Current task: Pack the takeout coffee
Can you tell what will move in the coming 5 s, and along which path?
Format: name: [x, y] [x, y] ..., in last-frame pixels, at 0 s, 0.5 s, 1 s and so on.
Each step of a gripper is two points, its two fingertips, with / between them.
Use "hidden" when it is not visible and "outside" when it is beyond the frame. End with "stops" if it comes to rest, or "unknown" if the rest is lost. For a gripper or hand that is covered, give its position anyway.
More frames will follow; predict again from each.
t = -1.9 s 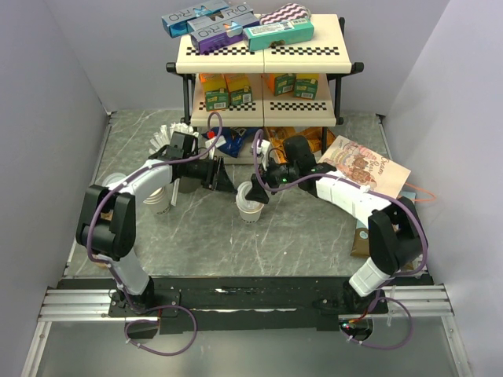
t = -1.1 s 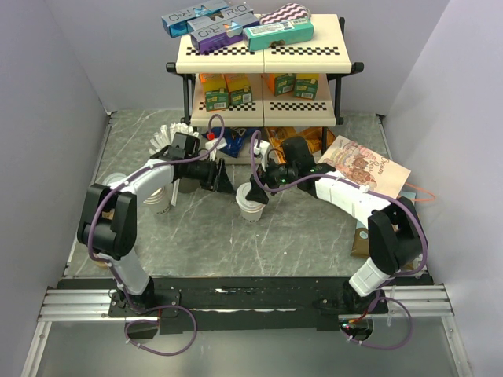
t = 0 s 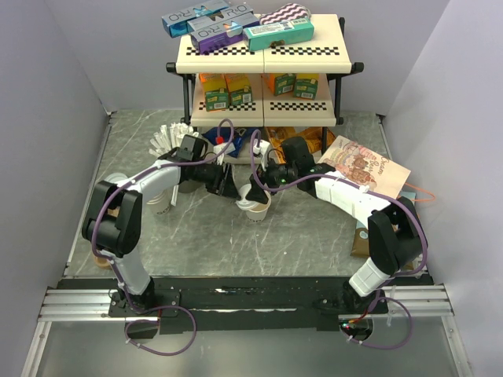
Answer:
white plastic lid: [248, 197] [251, 197] [253, 200] [255, 202] [256, 201] stops
robot's left gripper: [236, 196]/[241, 198] [240, 191]/[245, 194] [242, 194]/[247, 197] [242, 193]/[247, 196] [242, 196]/[247, 198] [245, 199]/[249, 202] [247, 198]/[251, 200] [248, 198]/[252, 200] [250, 197]/[254, 199] [251, 195]/[255, 197] [249, 189]/[255, 193]
robot's right gripper: [246, 197]/[254, 181] [249, 195]/[259, 179] [255, 199]/[265, 182] [258, 201]/[268, 185] [260, 202]/[271, 186] [260, 200]/[272, 185] [266, 197]/[278, 187] [263, 203]/[274, 196] [263, 206]/[274, 201] stops

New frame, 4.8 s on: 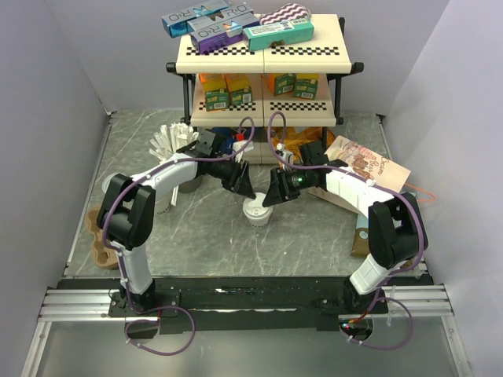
robot's left gripper: [251, 195]/[255, 197] [240, 188]/[246, 194] [240, 203]/[245, 209] [246, 206]/[250, 212] [246, 207]/[251, 212] [246, 206]/[252, 214] [247, 205]/[254, 211] [247, 206]/[254, 211] [247, 206]/[254, 211] [247, 208]/[254, 212] [246, 204]/[255, 211]

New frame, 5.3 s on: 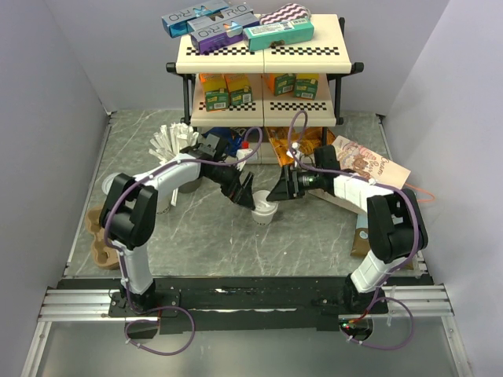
white paper cup: [263, 209] [263, 209] [263, 209] [259, 206] [254, 200] [237, 186] [221, 173] stops
white plastic lid: [264, 202] [263, 202] [263, 202] [259, 199] [254, 194] [236, 179] [220, 166] stops
robot's left gripper: [245, 199]/[255, 208] [241, 186]/[250, 201] [237, 175]/[248, 192] [231, 163]/[244, 181] [209, 138]/[225, 156] [196, 136]/[214, 154] [187, 138]/[206, 156] [190, 139]/[208, 157] [222, 153]/[235, 175] [217, 145]/[231, 168] [94, 171]/[123, 179]
robot's right gripper: [267, 198]/[275, 198] [277, 195]/[288, 185] [278, 218]/[283, 197] [270, 222]/[277, 205] [256, 216]/[265, 201] [240, 199]/[250, 186] [219, 189]/[231, 175] [239, 206]/[252, 191] [301, 179]/[322, 165] [368, 190]/[394, 190] [354, 179]/[377, 181]

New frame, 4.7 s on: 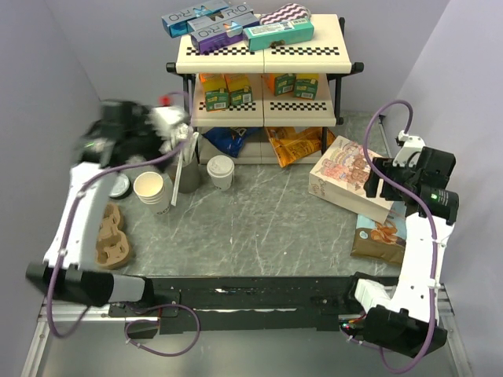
brown cardboard cup carrier: [109, 234] [109, 234] [109, 234] [109, 234] [109, 234] [111, 234] [110, 232] [108, 227] [105, 208] [123, 166] [180, 148]
robot's left gripper: [159, 138]/[179, 161] [87, 205]/[113, 199] [100, 220]/[112, 216] [99, 228]/[115, 222] [98, 229]/[113, 223] [102, 237]/[116, 233] [102, 234]/[111, 232] [102, 227]/[110, 224] [98, 212]/[106, 210] [112, 168]/[120, 170] [176, 144]/[180, 152]
robot's right gripper: [366, 186]/[391, 187] [339, 176]/[361, 175] [332, 170]/[353, 168] [332, 170]/[353, 168] [332, 169]/[353, 167] [331, 171]/[353, 169] [330, 171]/[351, 170] stops

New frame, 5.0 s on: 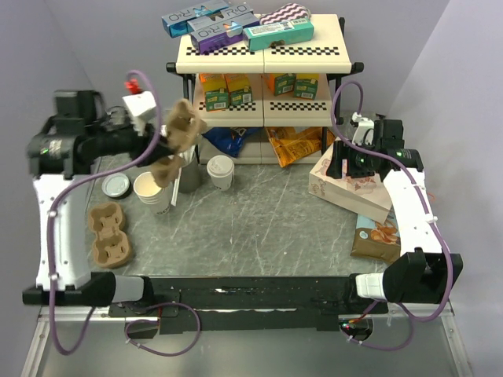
brown cardboard cup carrier: [178, 143] [203, 197] [219, 235] stops
robot's left gripper: [170, 143]/[175, 150] [230, 200]/[231, 208] [216, 232]/[215, 240] [216, 230]/[214, 240] [224, 212]/[223, 232] [246, 176]/[249, 200] [255, 162]/[259, 186] [257, 160]/[261, 183] [255, 161]/[260, 184] [254, 162]/[259, 184] [252, 165]/[257, 187]
robot's right gripper: [327, 173]/[348, 171] [332, 170]/[354, 167] [335, 170]/[358, 166] [348, 170]/[372, 170] [383, 185]/[408, 194] [389, 191]/[412, 203] [385, 194]/[405, 209] [380, 187]/[397, 200] [381, 178]/[394, 188] [376, 186]/[390, 198] [371, 187]/[385, 202]

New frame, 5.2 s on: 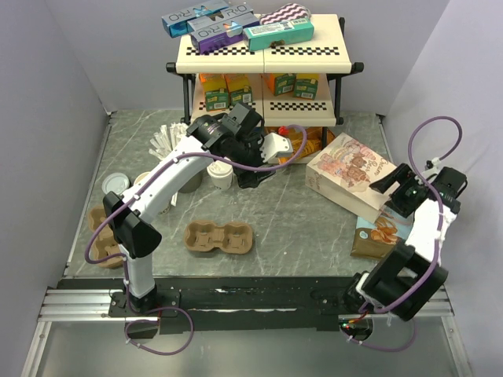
printed paper bag: [354, 177] [355, 177] [356, 176] [346, 186] [336, 197] [319, 197] [310, 196] [308, 196] [308, 195] [311, 193] [314, 192]
robot's left gripper: [252, 165]/[257, 187] [252, 166]/[258, 187] [252, 167]/[258, 188] [251, 167]/[257, 189] [247, 177]/[255, 196] [229, 172]/[240, 189] [232, 168]/[243, 185] [239, 169]/[252, 183] [246, 171]/[259, 185] [242, 171]/[255, 185] [236, 166]/[250, 180]
robot's right gripper: [372, 185]/[386, 202] [380, 196]/[397, 213] [396, 193]/[401, 198] [405, 166]/[405, 166] [354, 165]/[354, 165] [320, 179]/[326, 171] [336, 164]/[355, 152] [323, 185]/[348, 176] [320, 180]/[341, 179] [325, 177]/[337, 176] [332, 175]/[332, 175]

